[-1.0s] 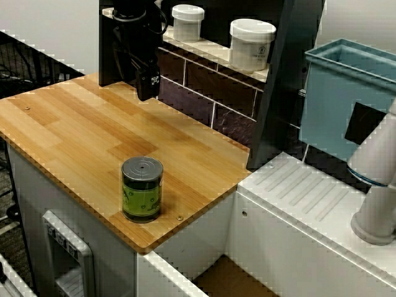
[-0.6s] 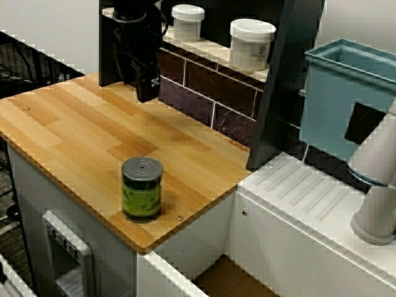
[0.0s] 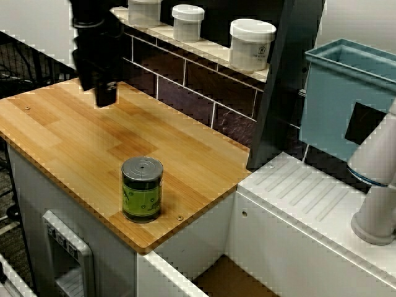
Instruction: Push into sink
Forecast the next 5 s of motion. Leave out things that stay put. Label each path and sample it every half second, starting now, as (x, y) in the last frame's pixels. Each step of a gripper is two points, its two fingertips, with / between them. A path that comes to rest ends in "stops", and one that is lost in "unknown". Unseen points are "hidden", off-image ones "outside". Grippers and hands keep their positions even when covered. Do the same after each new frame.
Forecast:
green tin can: (142, 189) (142, 189) (142, 189) (142, 189) (142, 189) (169, 186) (196, 183) (196, 183) (196, 183) (197, 184) (213, 228)
black robot gripper: (105, 104)/(88, 88) (59, 112)/(42, 95) (48, 148)/(37, 126) (69, 185)/(62, 157) (88, 204)/(85, 173) (129, 208)/(126, 177) (170, 213)/(167, 181) (139, 164)/(133, 138) (122, 142)/(108, 119) (164, 151)/(142, 126) (185, 170)/(166, 142)

